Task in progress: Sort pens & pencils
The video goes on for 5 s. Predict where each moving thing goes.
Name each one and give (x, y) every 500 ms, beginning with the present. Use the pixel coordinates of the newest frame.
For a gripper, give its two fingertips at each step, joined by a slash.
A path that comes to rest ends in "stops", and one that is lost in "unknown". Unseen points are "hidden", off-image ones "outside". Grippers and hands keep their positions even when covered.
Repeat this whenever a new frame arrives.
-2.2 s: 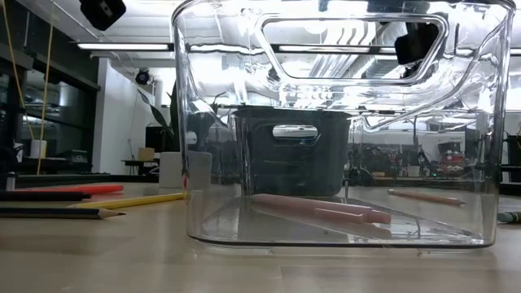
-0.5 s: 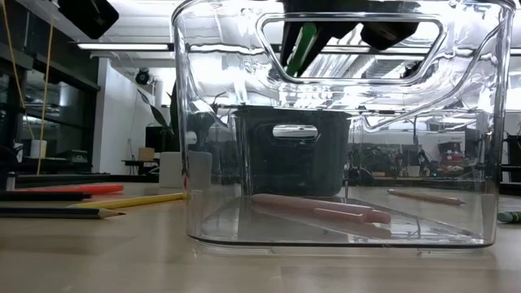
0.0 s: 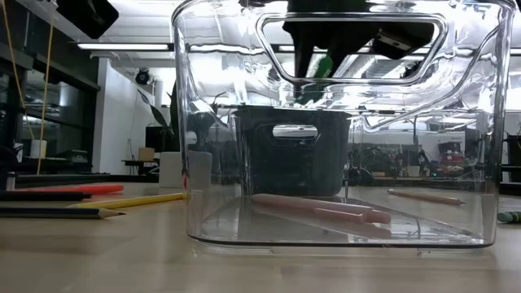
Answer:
green pen: (316, 81) (308, 109) (301, 137) (291, 163) (271, 183) (267, 187) stops
robot's left gripper: (91, 14)/outside (90, 16)/outside (88, 17)/(66, 0) (88, 18)/(65, 1) (88, 18)/(65, 1) (86, 17)/outside (87, 18)/(65, 0) (90, 22)/(71, 4) (98, 29)/(82, 12) (102, 32)/(88, 16) (102, 32)/(88, 16)
robot's right gripper: (300, 97)/(308, 100) (296, 98)/(304, 101) (291, 95)/(303, 99) (285, 92)/(300, 98) (273, 89)/(287, 95) (259, 31)/(269, 38) outside outside (415, 5)/(424, 10) (467, 80)/(480, 82) (450, 108)/(461, 109)

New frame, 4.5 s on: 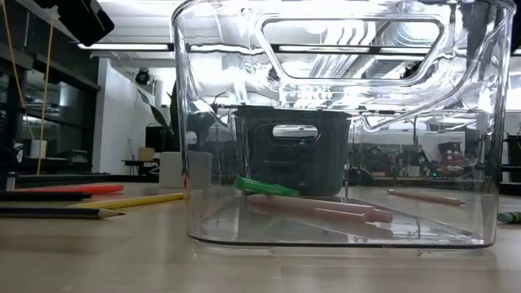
robot's left gripper: (102, 32)/(88, 16) (102, 32)/(88, 16) (102, 32)/(88, 16) (100, 31)/(86, 16) (97, 34)/(83, 18) (95, 35)/(81, 19) (95, 35)/(81, 19) (95, 35)/(81, 19) (91, 39)/(75, 24) (88, 42)/(72, 27) (87, 41)/(71, 26)
robot's right gripper: (467, 80)/(480, 82) (450, 108)/(461, 109) (415, 139)/(425, 140) (402, 148)/(412, 149) (404, 166)/(414, 167) (398, 165)/(408, 166) (384, 151)/(393, 153) (386, 158)/(394, 159) (394, 177)/(402, 178) (390, 180)/(398, 180) (392, 190)/(401, 190)

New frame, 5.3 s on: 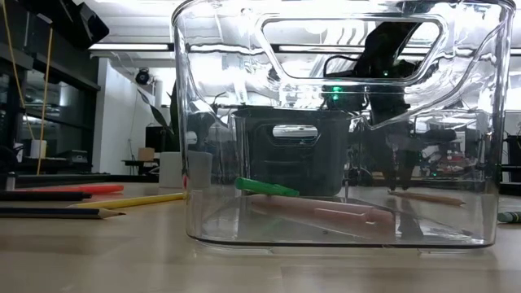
orange pencil: (426, 197) (426, 197) (426, 197) (426, 197) (426, 197) (426, 197) (424, 197) (424, 197) (422, 191) (414, 177) (401, 148)
robot's right gripper: (395, 193)/(404, 193) (395, 193)/(403, 193) (395, 198)/(404, 198) (396, 198)/(404, 198) (396, 199)/(404, 198) (396, 198)/(404, 198) (398, 198)/(399, 198) (398, 198)/(398, 198) (397, 192)/(397, 192) (390, 178)/(390, 178) (381, 150)/(381, 150)

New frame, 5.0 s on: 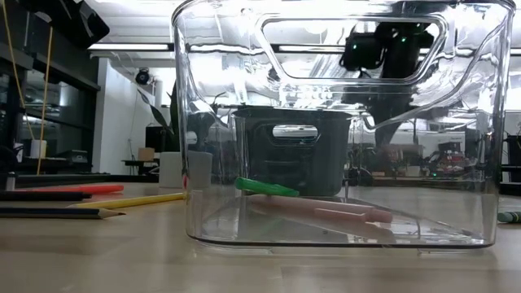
orange pencil: (401, 148) (384, 122) (366, 97) (349, 89) (326, 105) (307, 112) (296, 117) (293, 128) (293, 133) hidden hidden
robot's left gripper: (86, 38)/(69, 23) (87, 38)/(71, 23) (87, 38)/(72, 22) (92, 34)/(77, 18) (94, 33)/(79, 16) (93, 32)/(77, 15) (90, 31)/(74, 14) (89, 31)/(72, 14) (89, 32)/(71, 15) (86, 35)/(68, 19) (86, 34)/(67, 19)
robot's right gripper: (381, 150)/(381, 150) (373, 123)/(373, 123) (348, 102)/(349, 102) (330, 95)/(330, 95) (314, 109)/(314, 110) (296, 106)/(296, 106) (285, 116)/(285, 116) (285, 133)/(285, 133) (284, 132)/(286, 134) (281, 127)/(288, 130) (290, 62)/(296, 67)

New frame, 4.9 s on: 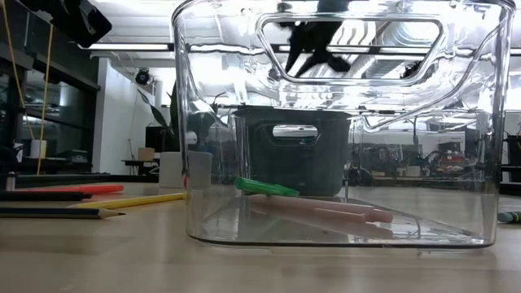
robot's left gripper: (86, 34)/(67, 19) (84, 33)/(65, 17) (87, 33)/(71, 16) (90, 36)/(75, 19) (92, 37)/(78, 21) (97, 41)/(86, 27) (101, 45)/(93, 31) (105, 48)/(98, 35) stops
robot's right gripper: (286, 80)/(292, 85) (316, 12)/(320, 18) (357, 24)/(362, 33) (438, 40)/(449, 50) (516, 38)/outside outside outside outside outside outside outside

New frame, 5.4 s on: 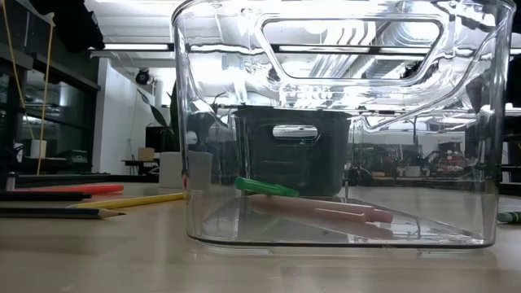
dark green pencil with eraser: (514, 217) (513, 216) (507, 214) (505, 212) (503, 212) (504, 190) (506, 154) (448, 86) (391, 38) (341, 63) (301, 83)
robot's left gripper: (103, 48)/(97, 34) (103, 48)/(97, 34) (103, 48)/(97, 34) (103, 48)/(97, 34) (103, 48)/(97, 34) (103, 48)/(97, 34) (101, 47)/(94, 33) (101, 47)/(93, 33) (99, 45)/(90, 31) (93, 38)/(79, 23) (87, 35)/(69, 19)
robot's right gripper: outside outside outside outside outside outside outside (490, 72)/(490, 72) (342, 30)/(342, 30) (304, 77)/(305, 77) (277, 96)/(277, 96)

